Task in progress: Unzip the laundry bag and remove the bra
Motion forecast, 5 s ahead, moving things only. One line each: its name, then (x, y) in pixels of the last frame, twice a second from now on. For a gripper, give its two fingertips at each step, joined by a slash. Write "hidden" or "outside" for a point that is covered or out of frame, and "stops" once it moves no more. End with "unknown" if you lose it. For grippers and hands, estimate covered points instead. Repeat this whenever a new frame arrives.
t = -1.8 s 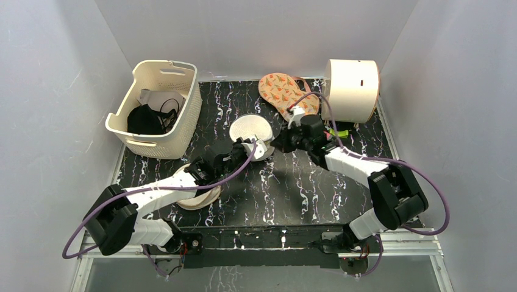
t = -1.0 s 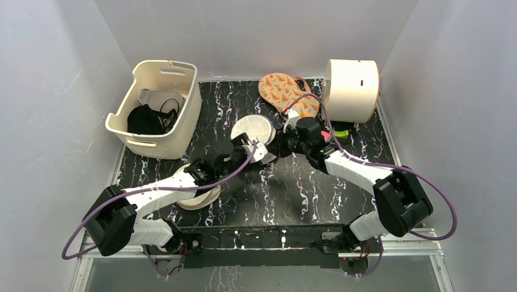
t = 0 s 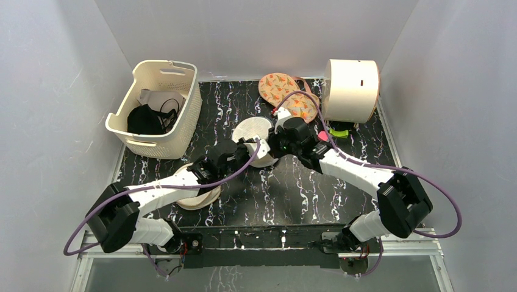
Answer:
white mesh laundry bag: (255, 142) (260, 144) (259, 145) (256, 148) (256, 150) (260, 152) (263, 152) (263, 152) (259, 151) (256, 149) (254, 148)
robot's right gripper: (265, 148)/(265, 148) (283, 135)/(283, 135) (269, 143)/(269, 143) (260, 150)/(260, 150) (265, 147)/(265, 147) (280, 138)/(280, 138) (275, 139)/(275, 139) (269, 144)/(269, 144) (273, 140)/(273, 140) (275, 137)/(277, 136) (269, 131)/(282, 122)

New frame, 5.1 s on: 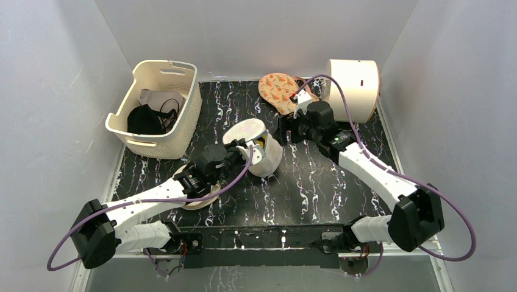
white mesh laundry bag: (254, 148) (253, 148) (254, 149) (261, 155) (265, 150) (269, 148) (271, 147) (272, 148) (273, 154) (272, 164) (270, 167)
yellow bra with black straps: (259, 147) (258, 147) (258, 149) (258, 157) (260, 154) (264, 152) (268, 152) (270, 152) (265, 152) (257, 157) (252, 160)
robot's left gripper: (245, 140)/(245, 140) (245, 140)/(245, 140) (244, 140)/(244, 140) (243, 135)/(245, 138) (235, 124)/(249, 139) (240, 125)/(255, 137) (237, 134)/(256, 141) (254, 145)/(257, 146) (253, 137)/(253, 137) (244, 144)/(244, 144) (233, 142)/(247, 145)
robot's right gripper: (273, 135)/(287, 128) (263, 144)/(271, 126) (253, 142)/(256, 126) (248, 133)/(249, 132) (260, 118)/(260, 118) (270, 120)/(270, 120) (275, 116)/(277, 115) (284, 119)/(287, 118) (301, 134)/(318, 137) (273, 145)/(292, 144) (279, 165)/(295, 164)

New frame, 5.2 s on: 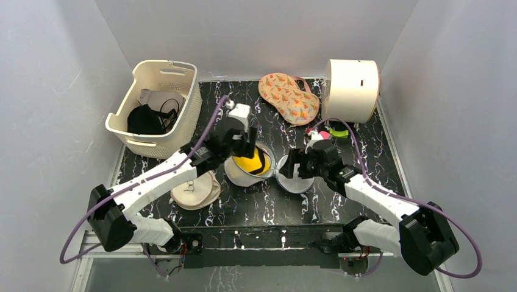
yellow bra with black straps: (251, 161) (250, 156) (249, 156) (252, 155) (251, 144) (239, 118) (228, 92) (198, 73) (177, 82) stops
robot's left gripper: (239, 141)/(254, 146) (261, 160)/(274, 167) (261, 164)/(273, 170) (263, 163)/(263, 163) (265, 144)/(265, 144) (264, 136)/(264, 136) (228, 89)/(228, 89) (154, 51)/(154, 51) (165, 72)/(165, 72) (153, 98)/(163, 85) (196, 102)/(213, 102)

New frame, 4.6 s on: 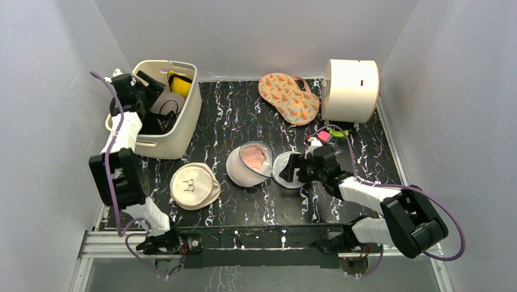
pale pink bra: (251, 161) (251, 161) (251, 161) (252, 162) (252, 163) (252, 163) (253, 163) (253, 163) (254, 161) (260, 151) (269, 126)
robot's left gripper: (154, 98)/(163, 85) (195, 101)/(212, 101) (219, 138)/(233, 142) (271, 156)/(277, 158) (265, 158)/(274, 161) (264, 153)/(269, 154) (267, 153)/(272, 154) (269, 154)/(270, 154) (269, 149)/(269, 149) (278, 133)/(278, 133) (284, 97)/(284, 97)

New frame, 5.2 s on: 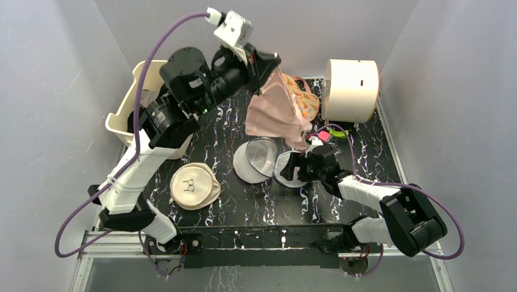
pale pink bra: (277, 111) (240, 82) (166, 60) (154, 82) (163, 94) (165, 103) (164, 106) stops
robot's left gripper: (280, 58)/(280, 58) (238, 19)/(238, 19) (144, 12)/(144, 12) (128, 62)/(128, 62) (141, 94)/(141, 94) (157, 127)/(157, 127) (143, 128)/(157, 119) (142, 117)/(163, 106) (166, 115)/(182, 106) (236, 129)/(252, 129) (269, 148)/(288, 157)
robot's right gripper: (282, 173)/(297, 173) (282, 173)/(297, 173) (281, 173)/(297, 173) (281, 172)/(297, 172) (281, 172)/(297, 172) (281, 173)/(296, 172) (281, 173)/(296, 172) (283, 175)/(299, 174) (284, 163)/(301, 161) (288, 154)/(306, 148) (319, 128)/(341, 117)

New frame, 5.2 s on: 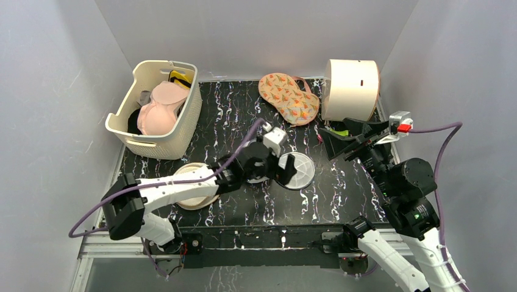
white mesh laundry bag: (273, 164) (273, 164) (273, 164) (273, 164) (273, 164) (270, 162) (264, 160) (258, 158) (247, 158) stops
robot's left gripper: (277, 158)/(296, 171) (293, 181)/(304, 201) (304, 179)/(312, 194) (309, 183)/(315, 190) (310, 185)/(310, 185) (307, 175)/(307, 175) (282, 151)/(282, 151) (242, 153)/(242, 153) (221, 155)/(221, 155) (223, 157)/(223, 157) (215, 153)/(225, 147)
robot's right gripper: (319, 128)/(341, 119) (320, 129)/(343, 121) (323, 131)/(345, 123) (322, 132)/(345, 124) (322, 132)/(345, 124) (325, 133)/(347, 125) (327, 133)/(350, 124) (323, 132)/(344, 123) (309, 134)/(329, 126) (303, 136)/(322, 128) (301, 137)/(320, 129)

